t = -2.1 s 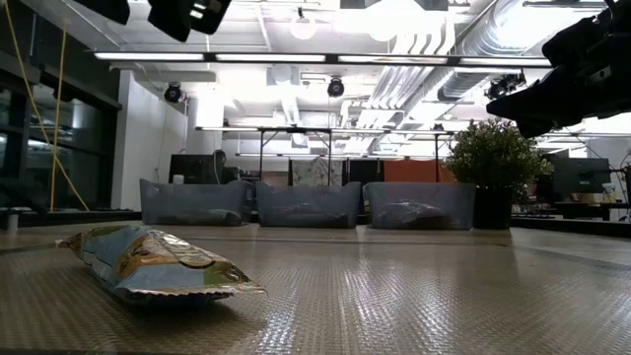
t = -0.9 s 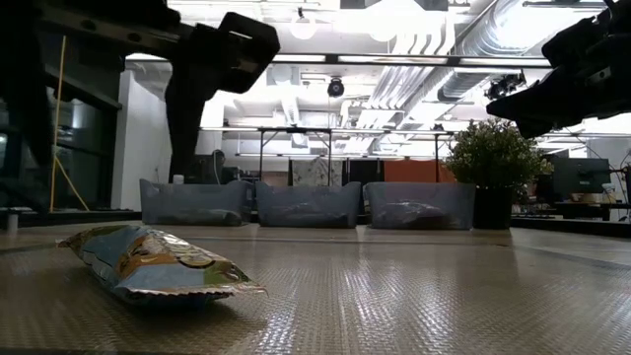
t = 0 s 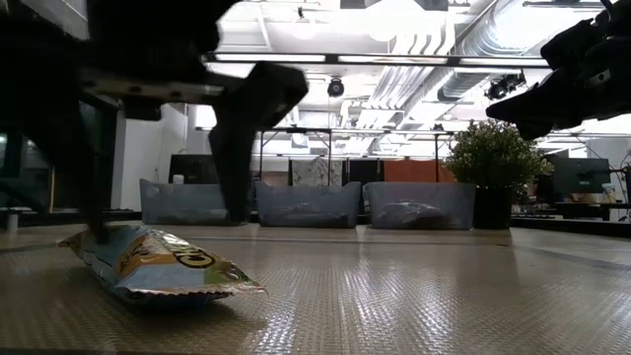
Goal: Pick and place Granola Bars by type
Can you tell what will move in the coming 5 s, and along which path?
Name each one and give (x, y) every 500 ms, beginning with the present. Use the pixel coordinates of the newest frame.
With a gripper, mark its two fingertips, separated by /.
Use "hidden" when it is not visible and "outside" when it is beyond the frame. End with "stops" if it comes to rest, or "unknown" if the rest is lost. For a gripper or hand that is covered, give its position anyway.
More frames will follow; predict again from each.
light blue and orange granola bar: (156, 264) (156, 264) (158, 264) (159, 264) (169, 264) (175, 263) (179, 238) (207, 138) hidden hidden hidden
robot's left gripper: (226, 213)/(108, 227) (195, 235)/(60, 238) (199, 264)/(69, 276) (194, 266)/(87, 277) (171, 270)/(98, 275) (160, 271)/(111, 274) (162, 252)/(124, 254) (221, 123)/(192, 114) outside outside outside

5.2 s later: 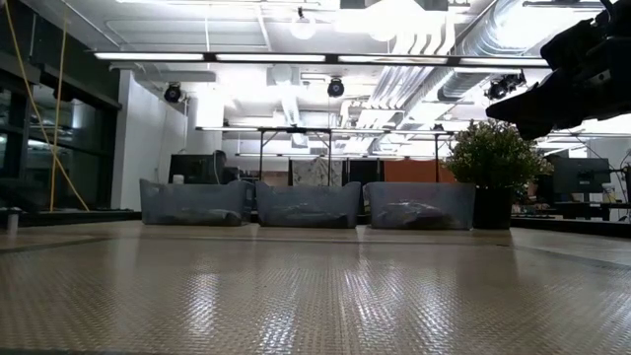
light blue and orange granola bar: hidden hidden hidden (217, 39) (207, 90) (203, 137) (198, 166) (199, 182) (202, 195) (205, 209) (205, 212)
robot's left gripper: outside outside outside (210, 22)/(214, 26) (202, 91)/(204, 92) (199, 138)/(199, 138) (193, 161)/(191, 161) (202, 184)/(201, 183) (199, 188)/(198, 188) (197, 189)/(195, 187) (211, 166)/(209, 163)

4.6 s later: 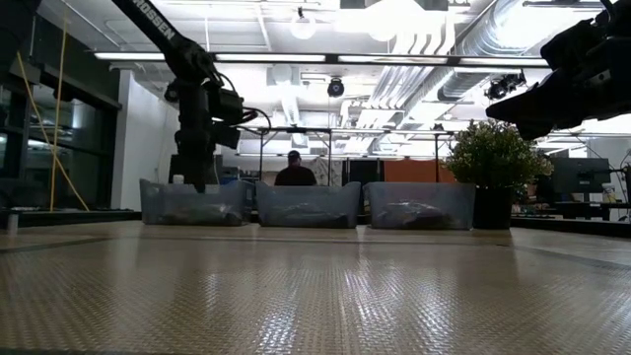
robot's left gripper: (200, 187)/(198, 185) (214, 155)/(212, 153) (218, 93)/(218, 87) (192, 35)/(194, 24) (145, 34)/(156, 19) (99, 24)/outside outside outside outside (43, 19)/outside (70, 54)/(48, 26)

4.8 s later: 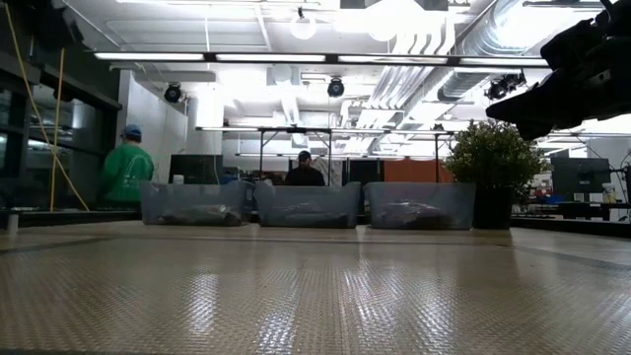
robot's left gripper: (69, 43)/(49, 12) (60, 66)/(27, 40) (58, 80)/(9, 63) (42, 85)/outside outside outside outside outside outside outside outside

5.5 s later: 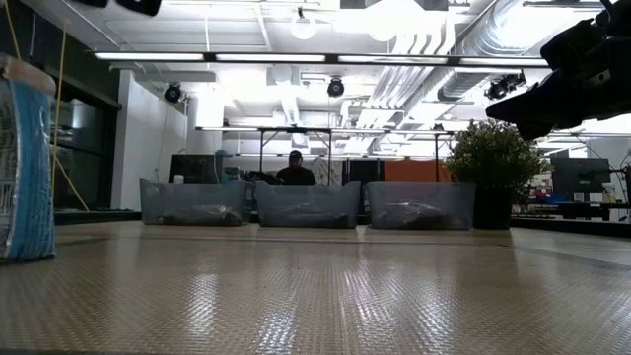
blue wrapped granola bar: (22, 162) (14, 240) (14, 240) (14, 240) (14, 240) (14, 240) (15, 239) (17, 238) (19, 237) (24, 234) (24, 225)
robot's left gripper: (92, 9)/outside (32, 100)/(21, 99) outside (31, 211)/outside (13, 253)/outside (2, 257)/outside outside outside outside outside outside

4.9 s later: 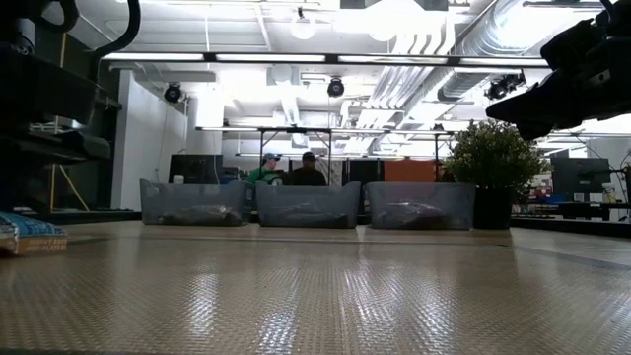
blue wrapped granola bar: (24, 234) (26, 192) (54, 59) hidden hidden hidden (206, 36) (207, 114) (195, 163) (184, 176) (188, 180)
robot's left gripper: outside outside (85, 54)/(71, 46) outside outside outside (215, 36)/(219, 33) (210, 117)/(214, 115) (193, 167)/(195, 166) (176, 178)/(176, 178) (176, 177)/(175, 178)

